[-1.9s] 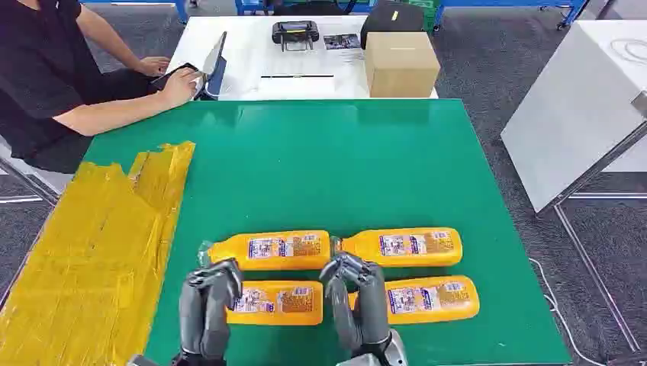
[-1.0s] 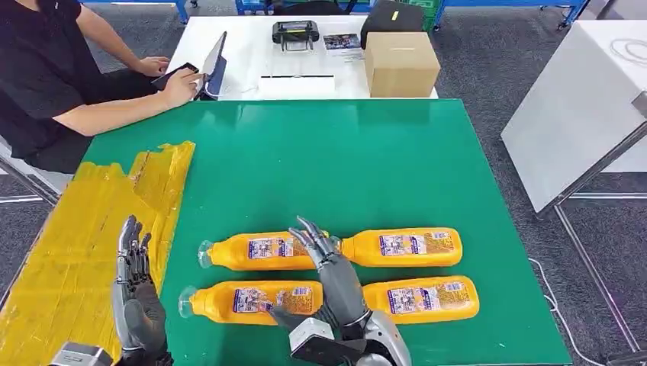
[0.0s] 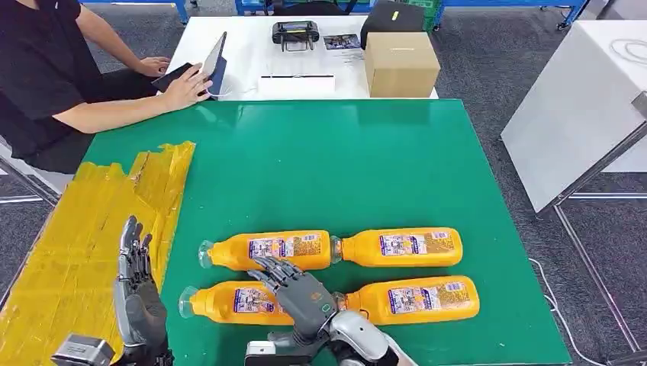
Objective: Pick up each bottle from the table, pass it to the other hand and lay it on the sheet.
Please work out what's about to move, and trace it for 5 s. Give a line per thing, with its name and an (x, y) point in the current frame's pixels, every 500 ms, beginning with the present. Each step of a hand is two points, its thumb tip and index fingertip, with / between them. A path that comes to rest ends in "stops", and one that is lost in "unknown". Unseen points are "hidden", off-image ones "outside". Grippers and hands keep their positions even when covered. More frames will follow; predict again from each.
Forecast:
orange detergent bottle: (255, 302) (254, 298) (252, 290) (251, 285) (251, 278) (233, 269) (220, 263) (204, 267) (172, 296) (173, 296) (168, 282)
left robot hand: (148, 285)/(150, 236) (147, 284)/(150, 234) (129, 286)/(137, 236) (40, 306)/(76, 258) (7, 315)/(50, 270) (104, 296)/(124, 265) (182, 306)/(183, 266) (198, 316)/(200, 275) (185, 316)/(199, 270) (187, 306)/(195, 271) (189, 294)/(179, 259)
right robot hand: (270, 337)/(249, 273) (285, 330)/(261, 274) (285, 316)/(262, 270) (277, 308)/(260, 266) (272, 304)/(261, 261) (256, 320)/(256, 260) (245, 321)/(250, 253) (235, 324)/(235, 254) (217, 332)/(201, 278) (220, 329)/(206, 272) (236, 305)/(228, 234)
person's right hand: (199, 65)/(210, 74) (194, 69)/(206, 76) (186, 76)/(197, 79) (174, 74)/(188, 76) (172, 75)/(187, 76) (172, 72)/(187, 74) (170, 71)/(185, 74) (174, 67)/(190, 69) (162, 61)/(171, 67) stops

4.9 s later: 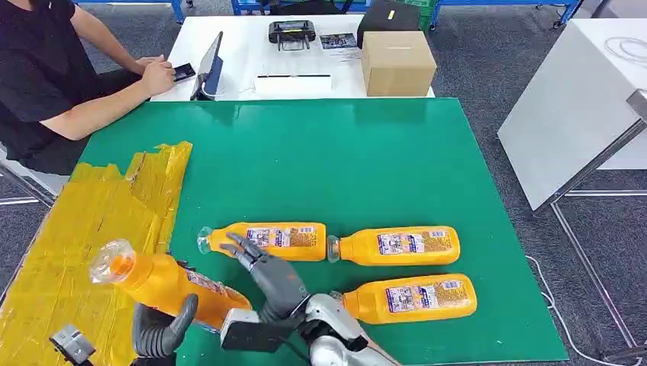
orange detergent bottle: (172, 287) (152, 263) (167, 269) (182, 275) (180, 274) (170, 288) (171, 287) (172, 286) (172, 286) (172, 286) (154, 283)
orange detergent bottle: (265, 242) (265, 242) (265, 242) (265, 242) (262, 237) (266, 232) (270, 242) (267, 243) (232, 220) (195, 227) (177, 248)
left robot hand: (193, 296)/(187, 265) (171, 284)/(145, 235) (180, 290)/(173, 242) (190, 296)/(202, 250) (175, 323)/(180, 252) (153, 331)/(169, 268) (140, 307)/(168, 239) (126, 288)/(162, 220) (115, 292)/(141, 243) (132, 306)/(143, 251) (160, 310)/(149, 245)
right robot hand: (231, 319)/(221, 247) (259, 248)/(253, 182) (260, 253)/(249, 192) (261, 259)/(245, 202) (285, 273)/(263, 223) (297, 270)/(275, 219) (301, 269)/(286, 226) (296, 266)/(291, 226) (262, 258)/(266, 209) (238, 268)/(239, 207) (228, 283)/(223, 223)
person's right hand: (162, 58)/(172, 64) (160, 58)/(171, 64) (162, 60)/(173, 67) (164, 62)/(176, 70) (164, 66)/(177, 75) (163, 63)/(175, 71) (164, 63)/(176, 72) (166, 63)/(177, 72) (155, 69)/(167, 79) (118, 164)/(119, 186) (100, 260)/(89, 299)

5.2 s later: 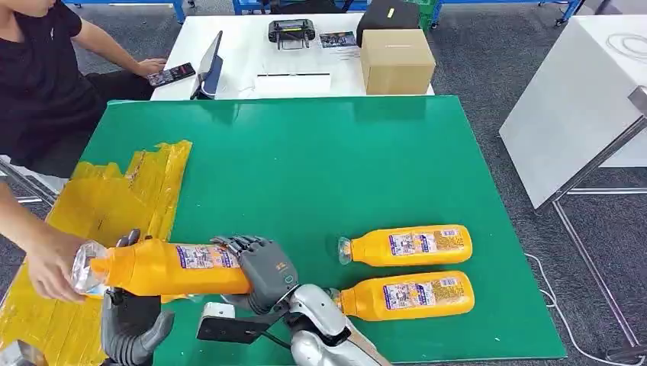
orange detergent bottle: (136, 280) hidden (8, 103) (161, 79) (166, 80) (168, 81) stops
orange detergent bottle: (167, 268) (142, 295) (137, 297) (132, 308) (133, 308) (116, 294) (108, 285) (116, 285) (123, 285) (130, 281) (136, 277)
left robot hand: (168, 314)/(152, 240) (149, 319)/(144, 252) (148, 322)/(141, 255) (152, 321)/(152, 274) (155, 320)/(155, 277) (144, 299)/(128, 265) (142, 289)/(121, 254) (153, 294)/(142, 251) (165, 299)/(163, 248) (144, 301)/(145, 248) (115, 302)/(118, 248)
right robot hand: (222, 297)/(211, 241) (200, 319)/(185, 264) (198, 323)/(181, 267) (193, 330)/(175, 273) (193, 330)/(173, 269) (195, 324)/(189, 252) (203, 309)/(207, 234) (213, 292)/(219, 223) (224, 274)/(230, 212) (249, 288)/(251, 225) (277, 309)/(274, 244)
person's right hand: (91, 258)/(83, 298) outside (5, 121)/(30, 132) (160, 100)/(179, 116) (158, 78)/(172, 87) (160, 66)/(178, 72) (162, 66)/(182, 71) (162, 67)/(179, 73) (162, 68)/(176, 75) (158, 66)/(172, 73) (153, 61)/(167, 69)

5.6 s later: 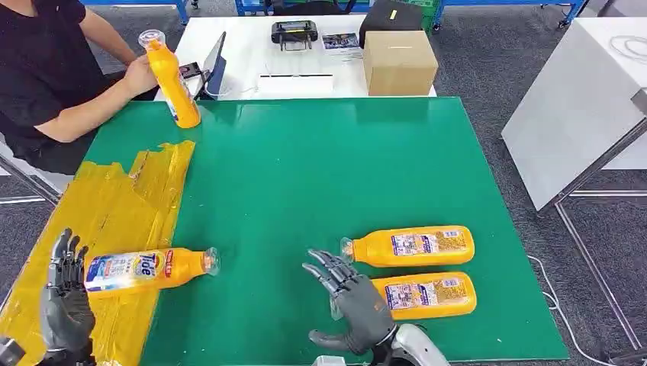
orange detergent bottle: (145, 271) (144, 269) (144, 272) (42, 265) (58, 178) (74, 91) (130, 88) (142, 85) stops
orange detergent bottle: (406, 296) (406, 296) (406, 296) (406, 296) (417, 300) (427, 304) (427, 309) (348, 257) (264, 211) (193, 230) (142, 274)
left robot hand: (81, 303)/(85, 248) (63, 312)/(75, 256) (56, 315)/(69, 254) (35, 322)/(71, 253) (43, 313)/(82, 247) (51, 304)/(93, 241) (62, 298)/(106, 238) (124, 288)/(153, 239) (192, 290)/(200, 243) (212, 298)/(207, 248) (201, 299)/(192, 242)
right robot hand: (310, 335)/(302, 266) (359, 331)/(357, 264) (404, 351)/(398, 282) (425, 346)/(416, 280) (442, 339)/(430, 281) (460, 332)/(445, 282) (460, 340)/(448, 290) (377, 299)/(373, 244) (298, 258)/(297, 201) (246, 274)/(236, 214) (212, 309)/(194, 250)
person's right hand: (148, 57)/(162, 65) (95, 186)/(89, 207) (124, 253)/(110, 282) (24, 240)/(14, 283) (53, 174)/(59, 204) (81, 109)/(103, 125) (126, 103)/(146, 121) (121, 82)/(134, 93) (111, 49)/(123, 53) outside outside

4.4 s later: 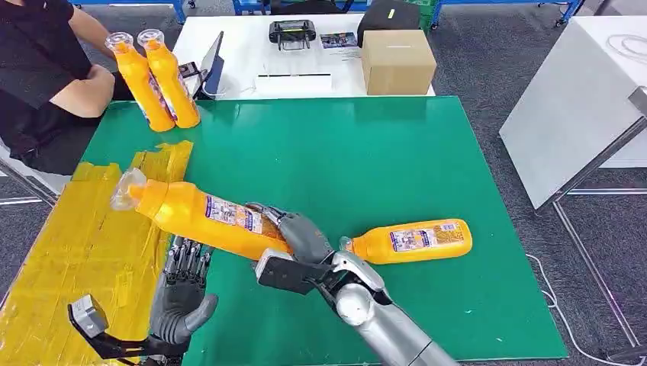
orange detergent bottle: (205, 219) (143, 273) (140, 277) (138, 282) (136, 284) (136, 284) (139, 282) (147, 277) (155, 272) (155, 271) (146, 272)
left robot hand: (214, 297)/(210, 250) (201, 299)/(192, 241) (199, 300)/(194, 246) (197, 301)/(195, 252) (196, 301)/(196, 256) (196, 301)/(196, 256) (190, 300)/(188, 255) (176, 296)/(168, 252) (162, 292)/(149, 250) (164, 292)/(154, 246) (160, 299)/(141, 242)
right robot hand: (255, 265)/(247, 205) (212, 308)/(195, 250) (210, 312)/(191, 253) (208, 315)/(187, 256) (207, 317)/(185, 258) (207, 317)/(185, 258) (222, 312)/(201, 253) (259, 300)/(240, 240) (295, 287)/(279, 226) (316, 283)/(307, 215) (361, 283)/(351, 214)
person's right hand: outside outside outside outside (171, 69)/(188, 69) (169, 69)/(184, 71) (168, 69)/(182, 72) (168, 69)/(182, 72) (168, 69)/(182, 72) (170, 73)/(184, 76) (168, 79)/(182, 82)

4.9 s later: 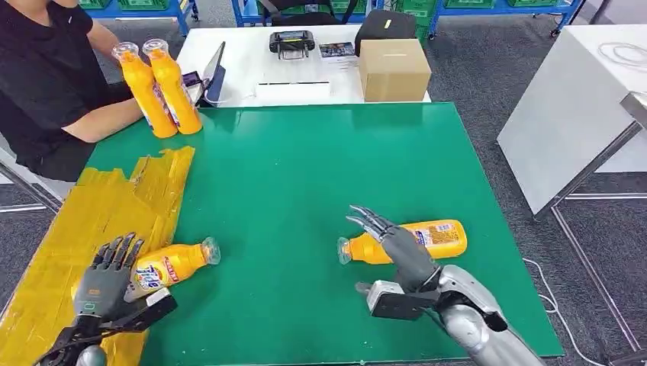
orange detergent bottle: (146, 272) (146, 273) (152, 276) (149, 275) (149, 275) (149, 275) (149, 275) (149, 275) (108, 269) hidden (15, 115)
orange detergent bottle: (404, 243) (404, 243) (408, 245) (409, 244) (409, 243) (386, 240) (371, 243) (366, 244) (323, 242) (286, 228) (216, 228)
left robot hand: (162, 297)/(142, 240) (153, 304)/(139, 250) (139, 296)/(130, 249) (141, 297)/(141, 242) (139, 297)/(141, 240) (146, 287)/(148, 230) (151, 279)/(155, 223) (154, 275)/(159, 221) (154, 278)/(170, 232) (161, 286)/(173, 238) (199, 292)/(193, 242)
right robot hand: (356, 287)/(346, 217) (381, 268)/(370, 203) (404, 257)/(393, 204) (437, 261)/(428, 219) (460, 268)/(448, 227) (417, 260)/(410, 217) (395, 257)/(390, 217) (392, 258)/(387, 220) (352, 273)/(350, 226) (310, 276)/(317, 219) (256, 282)/(260, 217)
person's right hand: (168, 79)/(182, 82) (168, 79)/(182, 82) (170, 75)/(184, 78) (168, 71)/(181, 75) (168, 71)/(181, 75) (158, 71)/(173, 75) (113, 119)/(126, 127) (110, 208)/(104, 233) (85, 241)/(69, 280) outside (20, 133)/(49, 151)

